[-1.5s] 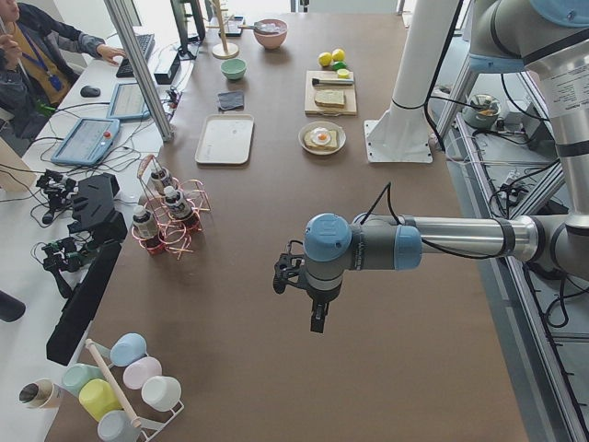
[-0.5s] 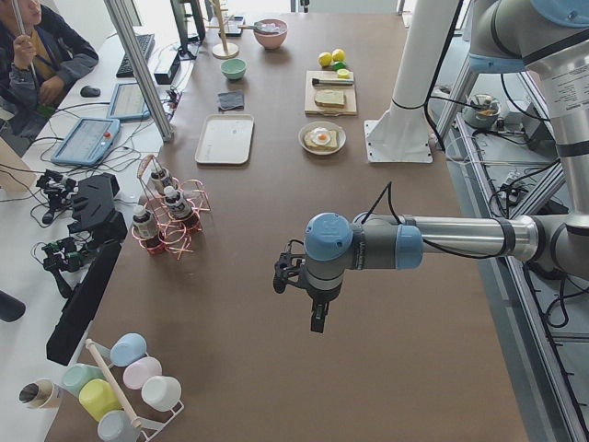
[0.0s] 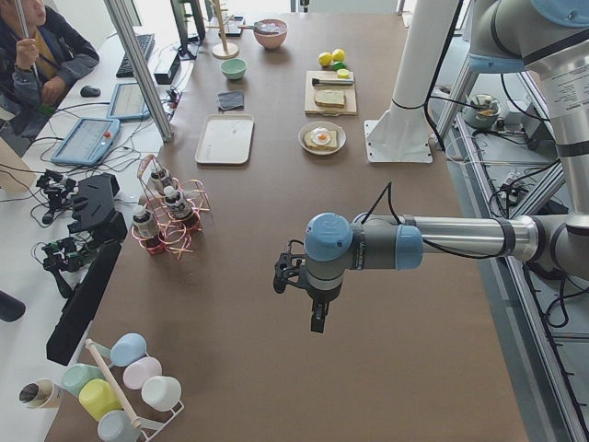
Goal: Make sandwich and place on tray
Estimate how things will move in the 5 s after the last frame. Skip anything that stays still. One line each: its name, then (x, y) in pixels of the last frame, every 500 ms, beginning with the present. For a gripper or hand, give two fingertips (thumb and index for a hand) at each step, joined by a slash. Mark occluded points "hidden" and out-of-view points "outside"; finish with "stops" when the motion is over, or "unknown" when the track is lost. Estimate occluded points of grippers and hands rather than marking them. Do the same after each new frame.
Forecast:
plain bread slice: (329, 98) (329, 98) (329, 98) (329, 98) (329, 98) (329, 98) (329, 97) (328, 97) (327, 96) (320, 93) (320, 108)
robot's right gripper: (308, 16)/(304, 10) (307, 20)/(304, 15) (305, 29)/(303, 25) (310, 55)/(310, 51) (324, 79)/(325, 75) (328, 94)/(330, 89) (328, 96)/(329, 92) (328, 97)/(329, 94) (326, 93)/(326, 93) (319, 87)/(319, 87) (319, 100)/(319, 99)

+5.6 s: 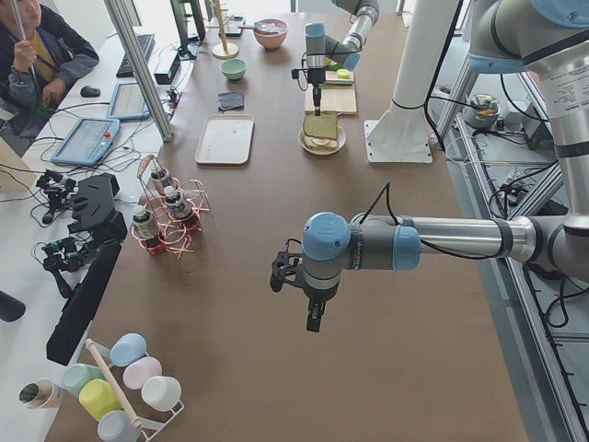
robot's left gripper: (314, 325)/(321, 292) (314, 325)/(321, 292) (314, 326)/(321, 293) (307, 311)/(311, 278) (295, 237)/(296, 210) (305, 176)/(303, 154) (313, 163)/(311, 144) (316, 163)/(314, 147) (320, 164)/(318, 150) stops
robot's right gripper: (318, 119)/(318, 119) (320, 126)/(320, 126) (321, 128)/(322, 127) (316, 118)/(318, 115) (305, 99)/(309, 95) (301, 75)/(302, 70) (303, 52)/(301, 47) (307, 44)/(306, 39) stops

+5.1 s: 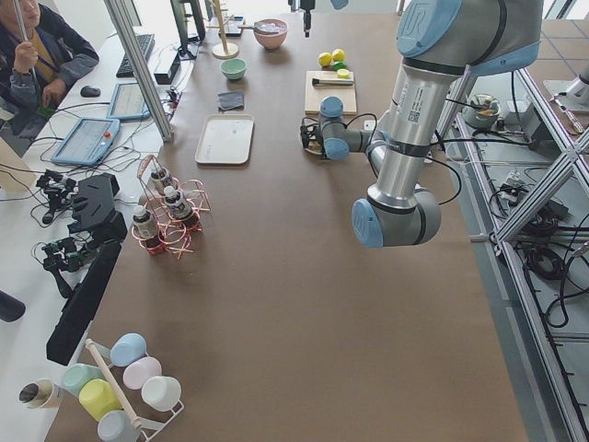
plain bread slice: (323, 134) (319, 133) (295, 131) (271, 128) (248, 128) (225, 129) stops
round white plate: (322, 138) (318, 137) (294, 134) (271, 132) (248, 133) (225, 133) stops
bread slice with fried egg: (321, 139) (317, 138) (294, 135) (270, 133) (247, 133) (224, 133) stops
human hand on the left: (22, 44)/(31, 43) (22, 44)/(31, 43) (20, 46)/(29, 45) (18, 48)/(28, 47) (11, 48)/(19, 47) (4, 48)/(10, 47) (4, 48)/(11, 47) (6, 49)/(13, 48) (5, 48)/(14, 47) (7, 48)/(15, 47) (11, 49)/(20, 48)
human hand on the right: (43, 91)/(43, 104) (43, 89)/(43, 102) (38, 68)/(35, 77) (34, 47)/(28, 52) (23, 29)/(16, 29) (12, 11)/(3, 6) (31, 30)/(24, 29) (54, 53)/(50, 58) (78, 58)/(81, 62) (95, 51)/(103, 50) (107, 52)/(114, 48)
robot's left gripper: (324, 161)/(322, 153) (324, 154)/(324, 154) (309, 148)/(309, 148) (273, 147)/(273, 147) (235, 145)/(235, 144) (221, 148)/(221, 148) (221, 149)/(221, 147) (215, 155)/(216, 145) (212, 170)/(216, 158) (223, 206)/(236, 186) (244, 282)/(262, 256)
robot's right gripper: (308, 41)/(307, 35) (309, 39)/(308, 34) (309, 39)/(308, 34) (309, 39)/(308, 34) (308, 38)/(307, 33) (306, 34)/(306, 30) (306, 32)/(306, 28) (306, 32)/(306, 28) (305, 31)/(305, 26) (302, 18)/(300, 11) (299, 6)/outside

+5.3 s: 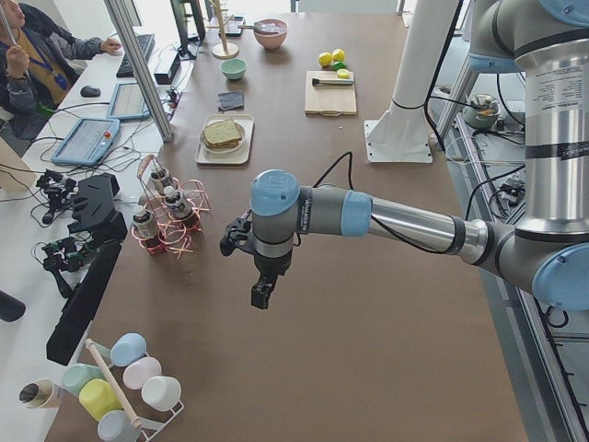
robot's left gripper: (263, 305)/(279, 275) (279, 308)/(291, 276) (281, 298)/(292, 265) (281, 293)/(291, 260) (281, 294)/(289, 261) (281, 294)/(289, 261) (284, 294)/(291, 261) (290, 301)/(295, 268) (298, 313)/(301, 280) stops
robot's right gripper: (300, 4)/outside (301, 3)/outside (300, 6)/outside (298, 6)/outside (298, 7)/outside (299, 8)/(297, 0) (302, 10)/(300, 2) (303, 12)/(301, 5) stops

